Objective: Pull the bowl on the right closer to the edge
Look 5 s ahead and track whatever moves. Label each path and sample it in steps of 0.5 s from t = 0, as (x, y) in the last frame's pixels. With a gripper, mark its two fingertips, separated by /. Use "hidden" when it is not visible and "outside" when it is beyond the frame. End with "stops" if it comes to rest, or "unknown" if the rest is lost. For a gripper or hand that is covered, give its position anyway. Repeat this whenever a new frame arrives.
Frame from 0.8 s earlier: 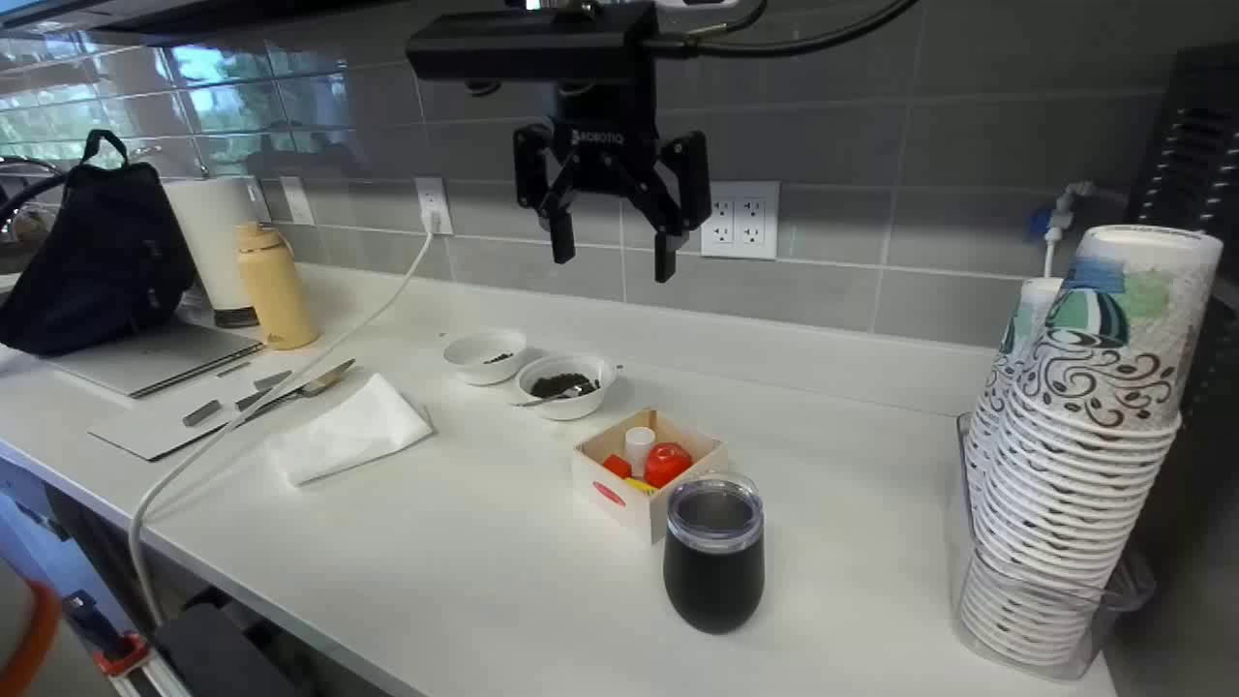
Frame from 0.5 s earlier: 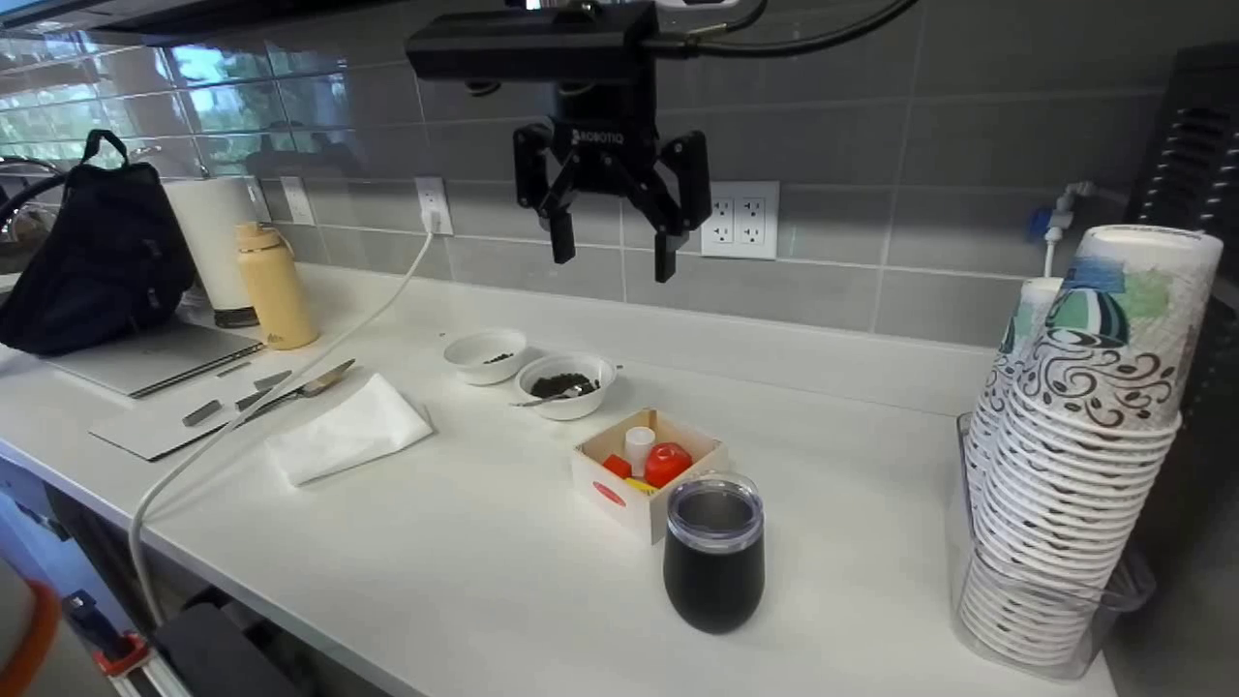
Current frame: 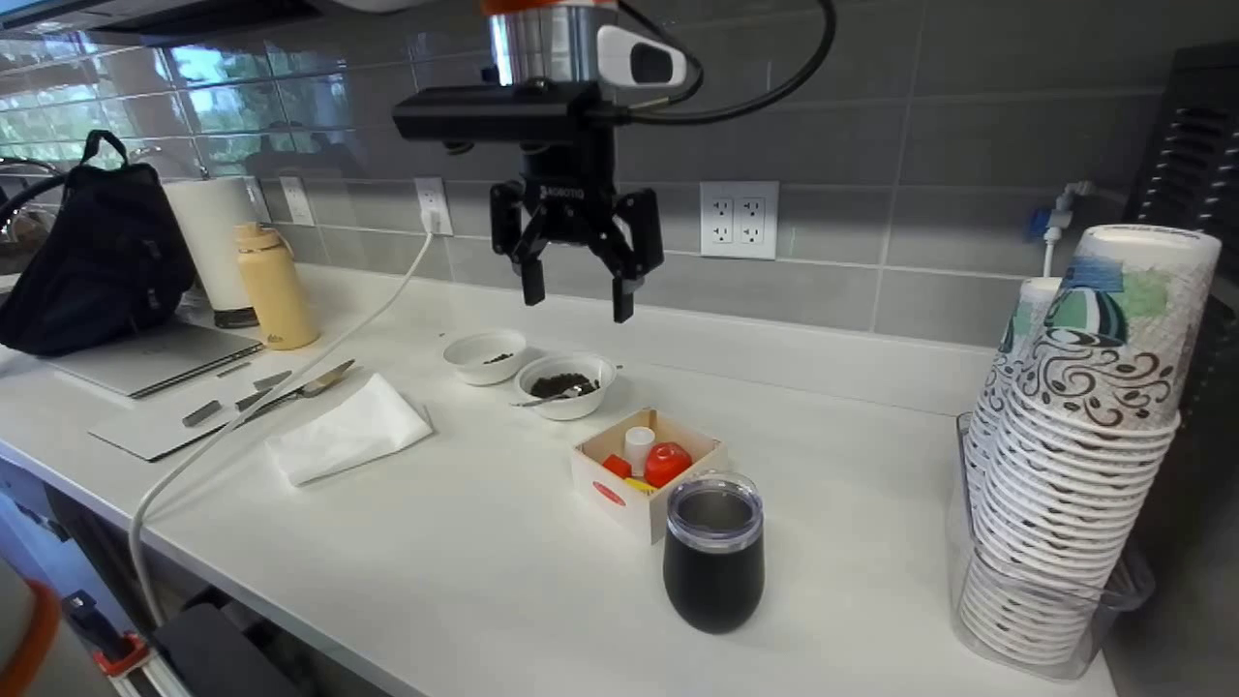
metal spoon: (554, 397) (554, 397) (554, 397) (554, 397) (554, 397) (554, 397) (554, 397) (550, 390) (545, 378) (534, 369) (504, 379)
gripper: (624, 317)/(541, 303) (585, 380)/(526, 364) (599, 389)/(554, 371) (594, 390)/(553, 373) (594, 406)/(557, 386) (601, 405)/(570, 383) (609, 411)/(585, 391) (608, 409)/(599, 401) (603, 394)/(602, 392) (602, 394)/(600, 393) (574, 406)/(572, 404)

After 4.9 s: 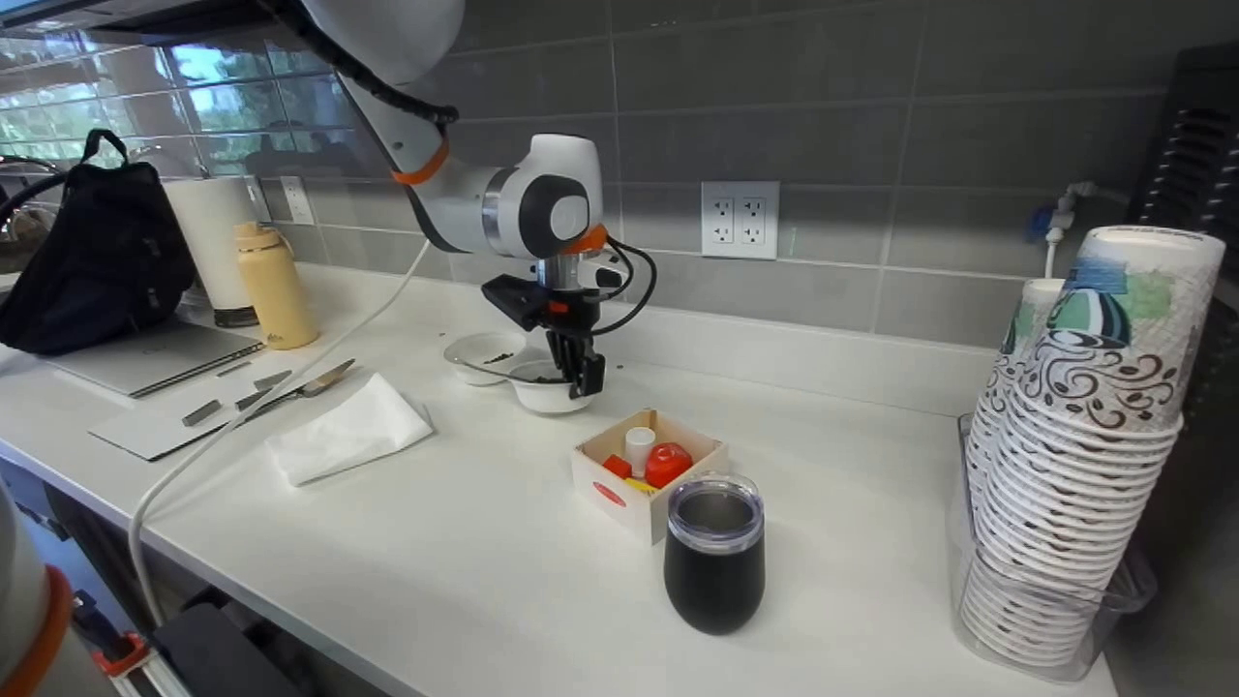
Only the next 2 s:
white bowl filled with dark beans: (552, 385) (519, 416) (486, 447) (462, 473) (462, 483)
metal spoon: (509, 376) (469, 402) (429, 428) (402, 459) (402, 459)
gripper: (578, 403)/(576, 401) (545, 436)/(543, 434) (515, 468)/(513, 466) (493, 497)/(489, 492) (477, 540)/(456, 515)

